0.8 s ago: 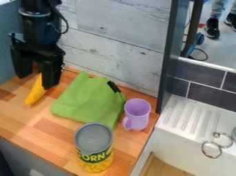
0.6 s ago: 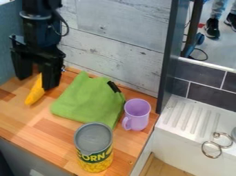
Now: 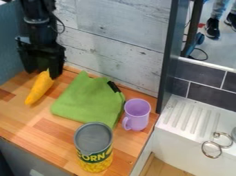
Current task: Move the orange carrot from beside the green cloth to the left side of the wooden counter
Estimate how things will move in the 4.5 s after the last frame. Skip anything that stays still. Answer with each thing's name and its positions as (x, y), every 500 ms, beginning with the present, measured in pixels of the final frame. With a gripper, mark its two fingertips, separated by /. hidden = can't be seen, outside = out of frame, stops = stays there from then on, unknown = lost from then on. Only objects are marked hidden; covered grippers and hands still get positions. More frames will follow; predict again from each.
orange toy carrot: (41, 85) (41, 85) (41, 85) (44, 82) (43, 84) (15, 74) (0, 73) (3, 87) (2, 90) (1, 90)
black robot gripper: (30, 73)/(54, 79) (29, 79)/(53, 85) (22, 89)/(45, 94) (21, 94)/(38, 99) (22, 99)/(34, 103) outside outside outside outside outside

